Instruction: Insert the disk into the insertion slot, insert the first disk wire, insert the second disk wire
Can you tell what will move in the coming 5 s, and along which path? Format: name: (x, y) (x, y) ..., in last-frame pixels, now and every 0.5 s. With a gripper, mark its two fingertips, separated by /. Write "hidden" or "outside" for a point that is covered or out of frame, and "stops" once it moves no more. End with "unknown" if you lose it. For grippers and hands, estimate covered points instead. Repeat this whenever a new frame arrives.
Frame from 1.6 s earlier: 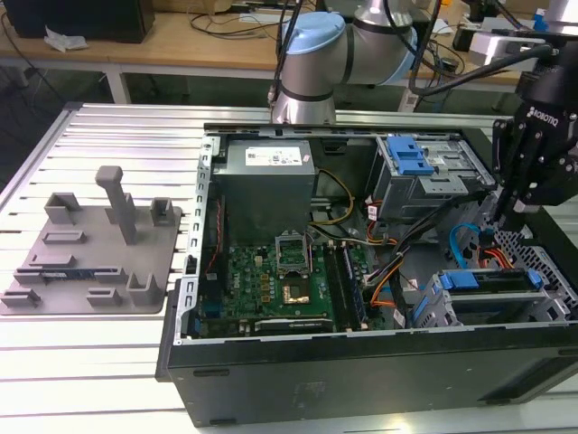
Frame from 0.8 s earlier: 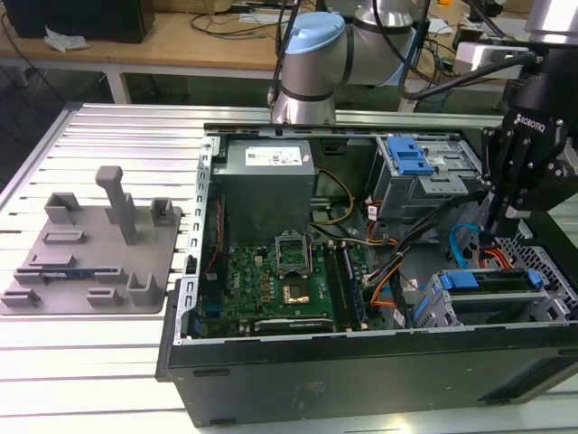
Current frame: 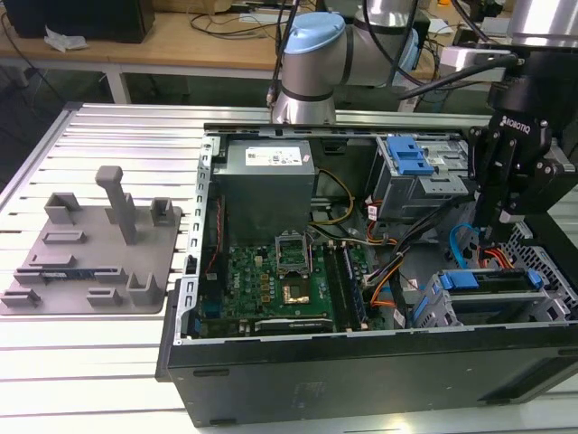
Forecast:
gripper: (484, 225)/(498, 239) (483, 226)/(497, 239) (482, 226)/(495, 239) (481, 227)/(493, 240) (481, 228)/(493, 241) (482, 228)/(494, 241) (484, 231)/(492, 240) (486, 233)/(491, 238) (487, 235)/(490, 238) (489, 239)/(492, 242) (492, 238)/(495, 241)

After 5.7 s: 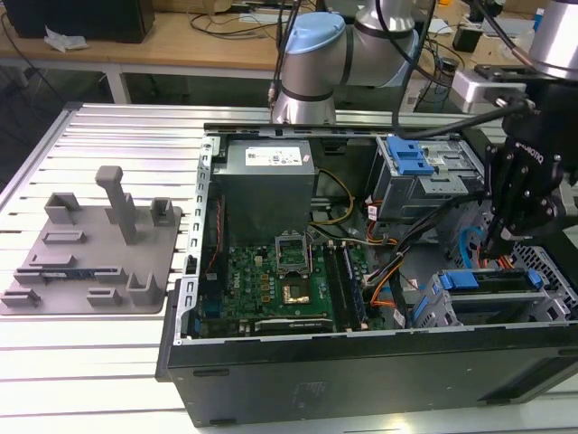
gripper: (496, 246)/(499, 250) (499, 255)/(501, 259) stops

